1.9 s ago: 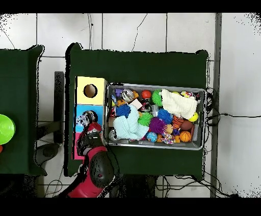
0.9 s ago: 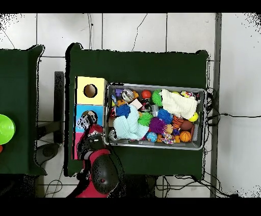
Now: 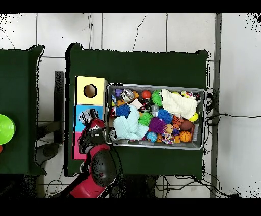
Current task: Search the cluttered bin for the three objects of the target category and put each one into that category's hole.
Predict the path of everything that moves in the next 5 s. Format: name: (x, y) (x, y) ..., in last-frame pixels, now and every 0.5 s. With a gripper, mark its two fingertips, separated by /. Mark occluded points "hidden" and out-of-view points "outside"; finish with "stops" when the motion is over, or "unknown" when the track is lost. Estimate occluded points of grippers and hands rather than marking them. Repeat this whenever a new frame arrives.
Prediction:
blue-gray patterned sock: (87, 117) (86, 110) (83, 107) (80, 107) (72, 110) (67, 116) (78, 121) (87, 120) (87, 121) (82, 125) (80, 126)
gripper: (92, 112)/(89, 116) (90, 106)/(87, 110) (87, 102)/(85, 107) (85, 103)/(83, 107) (76, 107)/(74, 111) (73, 112)/(71, 116) (83, 117)/(81, 121) (91, 117)/(89, 121) (91, 119)/(89, 123) (85, 122)/(84, 126) (84, 123)/(82, 127)

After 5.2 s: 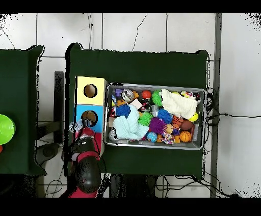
blue-gray patterned sock: (80, 126) (81, 120) (80, 117) (80, 116) (80, 115) (81, 115) (81, 115) (82, 115) (84, 117) (87, 120) (88, 120)
gripper: (85, 121)/(83, 126) (85, 116)/(84, 120) (82, 112)/(81, 116) (83, 112)/(81, 116) (83, 112)/(81, 116) (85, 110)/(83, 115) (85, 110)/(83, 115) (85, 110)/(83, 115) (88, 114)/(85, 118) (91, 118)/(89, 122) (91, 119)/(89, 123)

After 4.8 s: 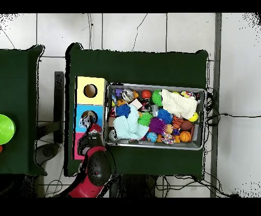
gripper: (91, 119)/(89, 123) (92, 118)/(89, 124) (92, 118)/(89, 124) (92, 118)/(89, 124) (91, 123)/(91, 123) (89, 123)/(89, 123) (87, 124)/(87, 124) (85, 125)/(85, 125) (81, 129)/(81, 129) (85, 127)/(82, 134) (87, 128)/(84, 134)

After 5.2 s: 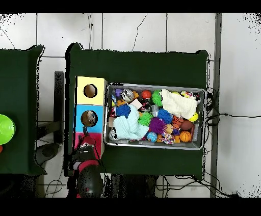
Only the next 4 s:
gripper: (85, 129)/(82, 135) (80, 149)/(80, 157) (102, 160)/(101, 169) (124, 162)/(122, 171) (147, 162)/(143, 170) (157, 164)/(154, 173) (161, 165)/(157, 173) (169, 167)/(166, 175) (177, 169)/(175, 176)

